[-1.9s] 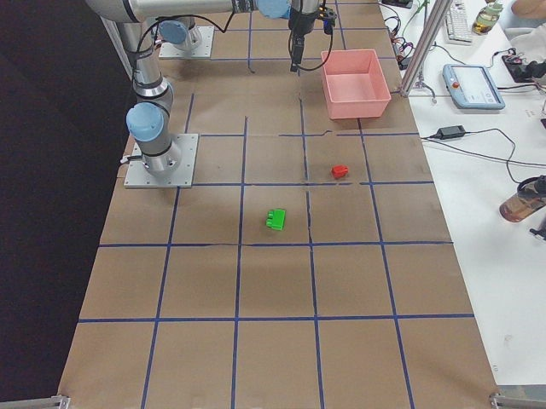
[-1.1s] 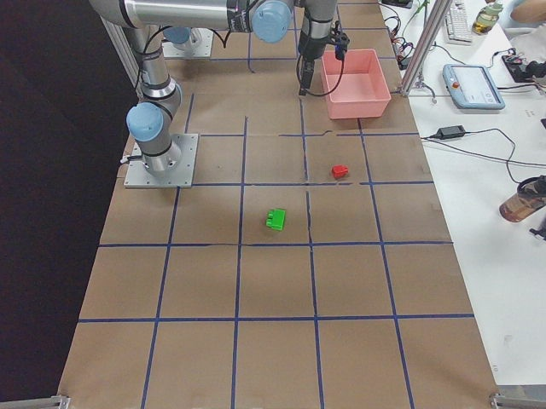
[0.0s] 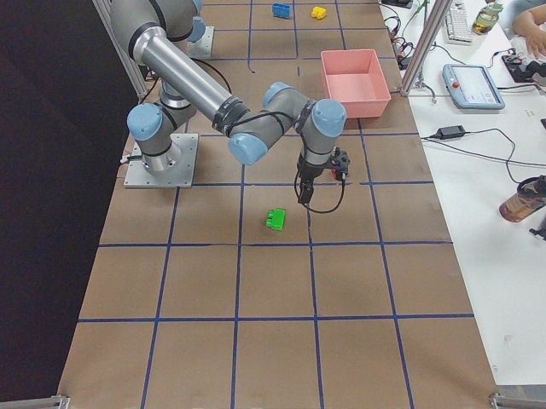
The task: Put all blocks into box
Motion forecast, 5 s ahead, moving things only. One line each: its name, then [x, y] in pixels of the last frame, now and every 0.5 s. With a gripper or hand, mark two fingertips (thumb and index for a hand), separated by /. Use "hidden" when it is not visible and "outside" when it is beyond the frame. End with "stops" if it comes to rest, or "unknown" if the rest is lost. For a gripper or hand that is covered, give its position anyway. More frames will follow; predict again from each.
green block: [276, 219] [276, 219] [276, 219] [276, 219] [276, 219] [277, 218] [294, 203] [311, 188] [328, 173] [341, 148] [350, 124]
blue block: [282, 10] [282, 10] [282, 10] [282, 10] [282, 10] [283, 11] [302, 17] [321, 24] [340, 30] hidden hidden
robot's left gripper: outside outside outside [290, 2]/[283, 9] [285, 8]/[279, 14] [283, 11]/[281, 14] [292, 5]/[291, 7] [312, 8]/[311, 11] [339, 27]/[339, 30] [353, 53]/[354, 56] [351, 35]/[353, 46]
robot's right gripper: [302, 178]/[301, 201] [294, 196]/[292, 219] [283, 207]/[282, 229] [278, 210]/[277, 232] [274, 211]/[273, 233] [272, 213]/[271, 230] [276, 215]/[275, 230] [296, 204]/[296, 220] [323, 169]/[323, 184] [339, 139]/[338, 153] [348, 118]/[347, 131]

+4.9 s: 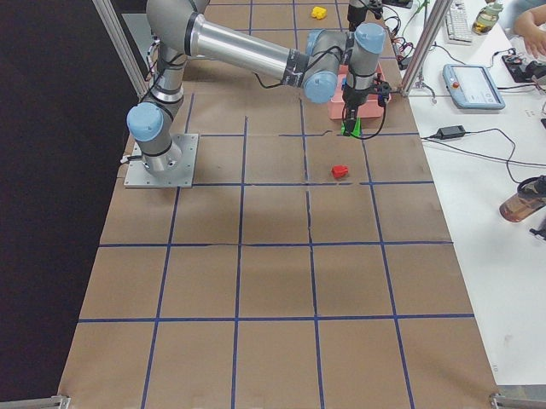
green block: [351, 128] [349, 108] [348, 97] [347, 91] [347, 85] [349, 90] [353, 97] stops
yellow block: [318, 13] [318, 13] [318, 13] [318, 13] [318, 13] [318, 13] [318, 13] [324, 16] [332, 20] [341, 28] [349, 50]
robot's left gripper: [351, 43]/[354, 52] [342, 7]/[344, 17] outside/[327, 4] [327, 2]/[319, 9] [323, 8]/[315, 15] [321, 12]/[314, 18] [320, 14]/[314, 19] [320, 12]/[315, 17] [325, 16]/[323, 22] [341, 27]/[343, 33] [348, 49]/[351, 55]
robot's right gripper: [347, 123]/[346, 136] [347, 103]/[346, 115] [345, 86]/[343, 97] [338, 69]/[336, 78] [341, 79]/[340, 89] [353, 79]/[351, 94] [358, 86]/[361, 102] [353, 129]/[360, 147] [346, 155]/[358, 172] [344, 162]/[356, 179] [341, 164]/[349, 180]

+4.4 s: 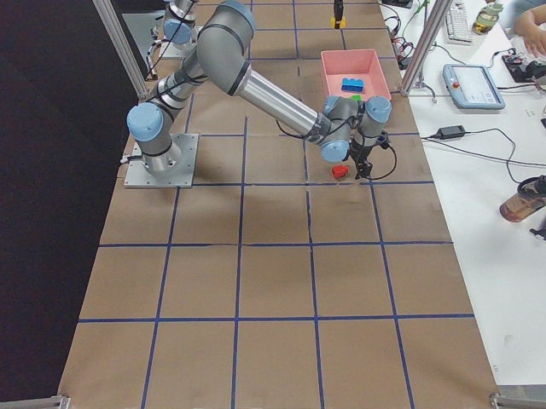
red block: [340, 171] [340, 171] [340, 171] [342, 154] [346, 121] [350, 89] [349, 83] [343, 90] [337, 98] stops
yellow block: [338, 23] [350, 46] [344, 64] [341, 72] stops
human hand: [529, 50]/[537, 56] [529, 50]/[537, 56] [529, 51]/[537, 57] [529, 50]/[534, 56] [528, 49]/[529, 55] [527, 47]/[523, 54] [527, 47]/[522, 54] [527, 47]/[522, 54] [529, 46]/[522, 54] [526, 46]/[520, 53] [523, 45]/[518, 51]
robot's left gripper: [336, 24]/[337, 29] [349, 46]/[352, 51] [344, 43]/[349, 51] [327, 13]/[330, 20] outside/[303, 2] outside outside stops
robot's right gripper: [345, 161]/[357, 178] [341, 163]/[350, 180] [341, 167]/[346, 178] [344, 167]/[347, 173] [357, 139]/[360, 146] [358, 91]/[360, 97] [352, 80]/[352, 86] [353, 83]/[353, 90] [353, 67]/[353, 82] [338, 61]/[340, 77] [303, 58]/[305, 75]

